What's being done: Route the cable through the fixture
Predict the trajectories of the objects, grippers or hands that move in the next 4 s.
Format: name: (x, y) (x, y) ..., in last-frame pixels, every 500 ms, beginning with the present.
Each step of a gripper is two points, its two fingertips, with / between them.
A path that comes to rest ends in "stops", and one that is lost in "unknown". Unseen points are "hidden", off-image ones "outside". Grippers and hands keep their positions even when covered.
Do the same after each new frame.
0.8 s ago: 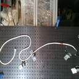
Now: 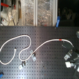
white cable with red band: (30, 47) (30, 47) (29, 46) (29, 46) stops
robot gripper: (73, 51)/(75, 50) (71, 50)/(73, 49) (69, 49)/(70, 48) (67, 48)/(68, 47) (64, 48)/(65, 47) (63, 49)/(64, 48) (64, 50)/(65, 48) stops

